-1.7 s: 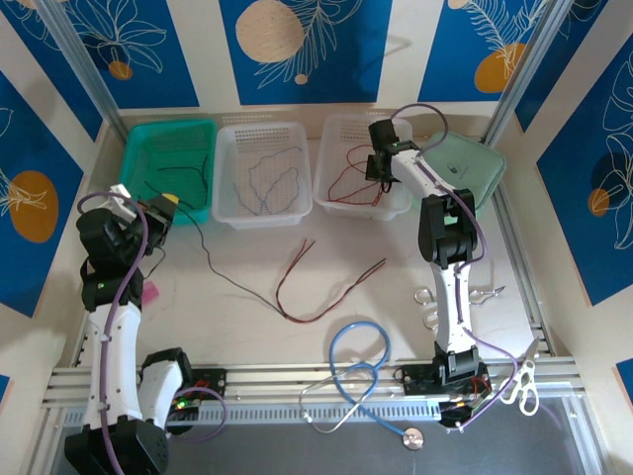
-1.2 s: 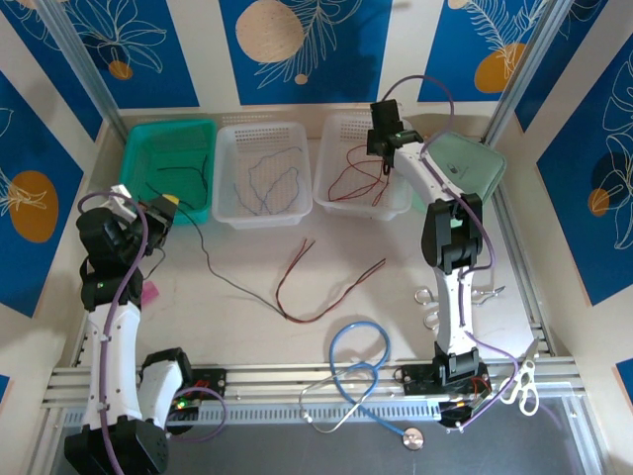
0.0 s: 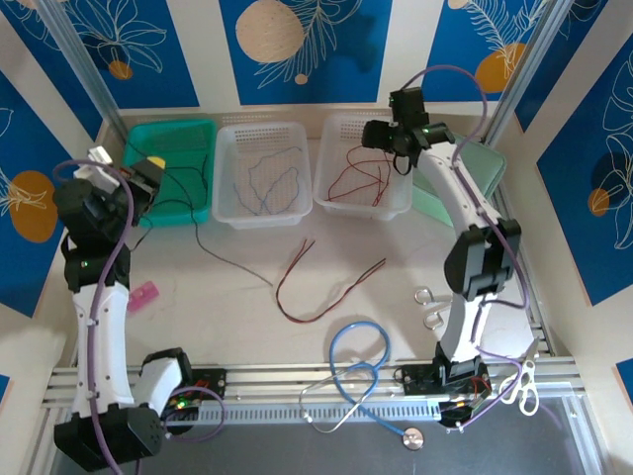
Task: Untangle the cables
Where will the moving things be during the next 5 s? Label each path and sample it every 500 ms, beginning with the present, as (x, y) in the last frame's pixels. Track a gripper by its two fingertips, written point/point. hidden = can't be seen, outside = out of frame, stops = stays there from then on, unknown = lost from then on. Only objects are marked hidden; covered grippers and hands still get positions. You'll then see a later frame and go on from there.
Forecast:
black cable: (194, 224) (184, 200) (174, 176) (170, 166) (173, 172) (176, 177) (178, 184) stops
robot's left gripper: (160, 161)/(160, 161) (130, 52)/(131, 52) (89, 22)/(89, 22) (171, 157)/(171, 157) (182, 169)/(183, 169) (162, 174)/(163, 174) (171, 187)/(188, 180) (171, 162)/(196, 155) (268, 210)/(289, 213) (294, 235)/(314, 238) (295, 238)/(315, 241)
robot's right gripper: (371, 138)/(400, 142) (357, 159)/(385, 162) (357, 153)/(386, 157) (352, 186)/(381, 190) (362, 200)/(391, 204) (360, 203)/(389, 207) (362, 202)/(391, 206) (379, 216)/(406, 225) (389, 270)/(402, 279) (383, 268)/(389, 272) (381, 267)/(386, 270)

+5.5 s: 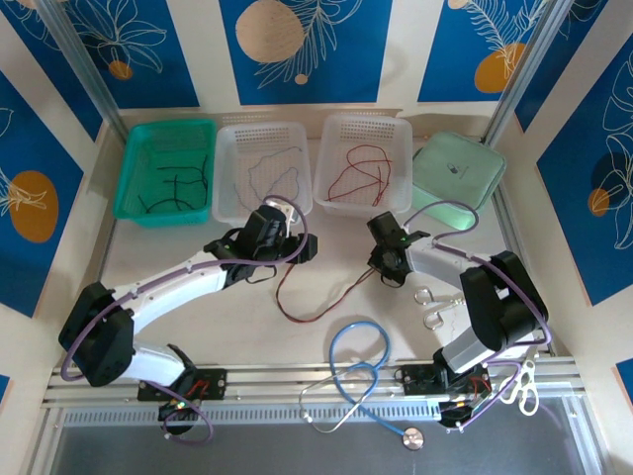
red cable: (315, 295) (315, 295) (315, 296) (316, 293) (317, 285) (318, 278) (320, 273) (321, 274) (320, 278) stops
black cable: (316, 295) (316, 295) (316, 296) (317, 293) (318, 285) (318, 278) (320, 273) (321, 274) (320, 278) stops
robot's left gripper: (294, 241)/(314, 243) (294, 242)/(314, 244) (293, 242)/(313, 245) (303, 248)/(322, 250) (328, 252)/(343, 251) (344, 241)/(357, 238) (351, 239)/(360, 236) (353, 237)/(361, 234) (351, 228)/(357, 228) (350, 232)/(357, 232) (351, 234)/(360, 234)
robot's right gripper: (383, 265)/(387, 267) (379, 265)/(383, 268) (381, 267)/(382, 267) (374, 263)/(374, 263) (375, 248)/(376, 248) (370, 229)/(370, 229) (368, 221)/(368, 221) (367, 220)/(367, 220) (364, 225)/(364, 225) (360, 228)/(360, 228) (356, 227)/(356, 227)

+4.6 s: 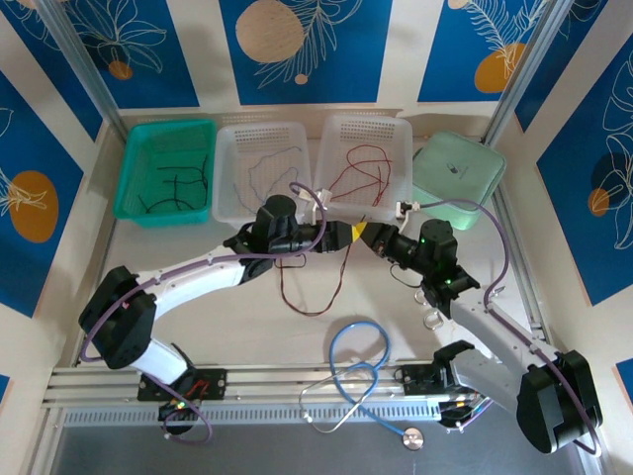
red cable: (318, 279) (318, 278) (332, 255) (335, 244) (329, 247) (329, 247) (343, 252) (334, 204) (353, 193) (366, 192) (403, 203)
black cable: (318, 279) (318, 278) (331, 255) (332, 245) (327, 248) (327, 248) (334, 252) (310, 206) (295, 195) (262, 203) (228, 220)
robot's left gripper: (351, 234)/(358, 234) (352, 235)/(360, 235) (328, 199)/(334, 199) (313, 184)/(320, 183) (312, 189)/(320, 189) (323, 189)/(327, 188) (307, 190)/(307, 190) (254, 161)/(254, 161) (194, 164)/(194, 164) (159, 180)/(159, 180) (118, 208)/(118, 208)
robot's right gripper: (358, 227)/(358, 227) (358, 226)/(358, 226) (365, 196)/(365, 196) (334, 193)/(334, 193) (333, 192)/(333, 192) (329, 197)/(329, 197) (354, 185)/(354, 185) (404, 170)/(404, 170) (452, 166)/(452, 166) (512, 170)/(512, 170) (558, 194)/(559, 194)

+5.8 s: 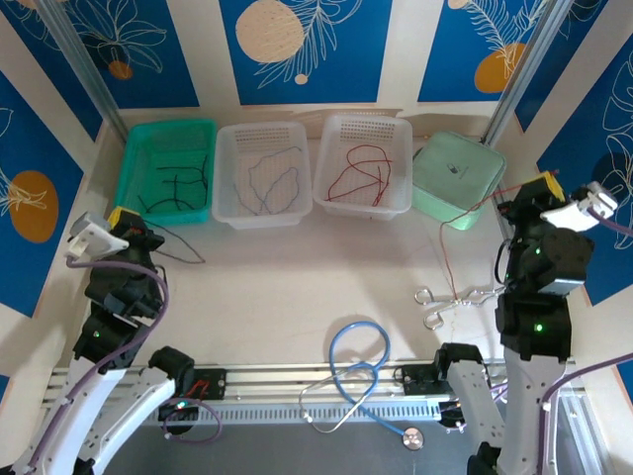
red cable: (462, 221) (450, 139) (423, 84) (375, 158) (363, 191) stops
black cable: (174, 247) (177, 251) (180, 252) (179, 253) (178, 254) (180, 254) (186, 246) (202, 222) (218, 159) (207, 153) (190, 163)
robot's left gripper: (121, 209)/(121, 208) (131, 208)/(132, 207) (139, 211)/(139, 210) (135, 215)/(135, 215) (134, 218)/(135, 218) (143, 217)/(143, 217) (152, 205)/(152, 205) (161, 153)/(162, 153) (158, 64)/(158, 63) outside (104, 75)/(104, 75)
robot's right gripper: (548, 176)/(548, 176) (537, 84)/(537, 84) outside (386, 97)/(386, 97) (382, 167)/(382, 167) (386, 182)/(386, 182) (375, 167)/(392, 173) (370, 132)/(403, 144) (373, 140)/(407, 151) (378, 142)/(413, 153) (380, 142)/(415, 153)

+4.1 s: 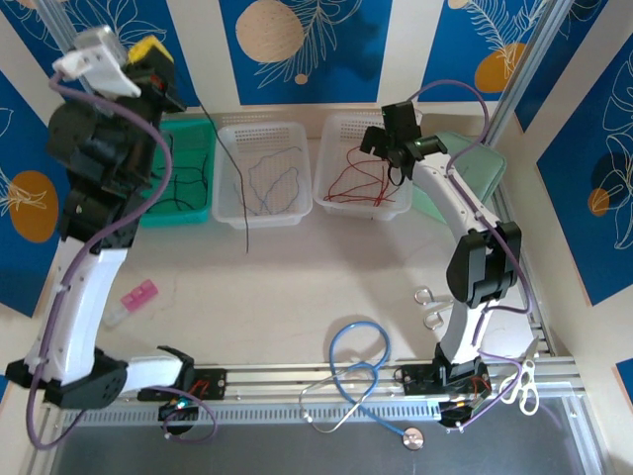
black cable: (222, 144) (204, 155) (186, 165) (172, 174) (174, 178) (169, 176) stops
robot's left gripper: (153, 41)/(153, 41) outside (125, 101)/(125, 101) (168, 159)/(168, 159) (189, 185)/(200, 172) (150, 170)/(172, 154) (117, 186)/(138, 170) (100, 196)/(120, 179) (92, 209)/(106, 194) (102, 207)/(102, 206) (105, 189)/(105, 188)

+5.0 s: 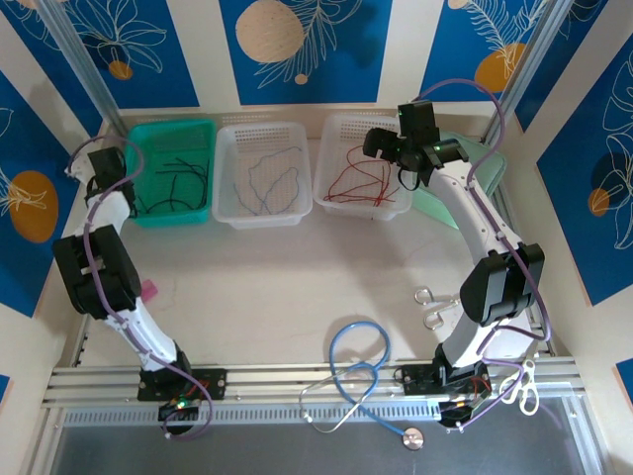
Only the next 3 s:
black cable: (164, 175) (176, 180) stops
robot's left gripper: (104, 191)/(104, 191) (189, 168)/(190, 167) (171, 173)/(194, 158) (152, 158)/(182, 142) (180, 229)/(210, 221) (176, 223)/(210, 221) (185, 232)/(218, 233)
robot's right gripper: (375, 144)/(410, 153) (382, 149)/(417, 159) (392, 149)/(427, 161) (397, 172)/(430, 184) (404, 212)/(438, 215) (414, 222)/(448, 226) (406, 221)/(439, 223)

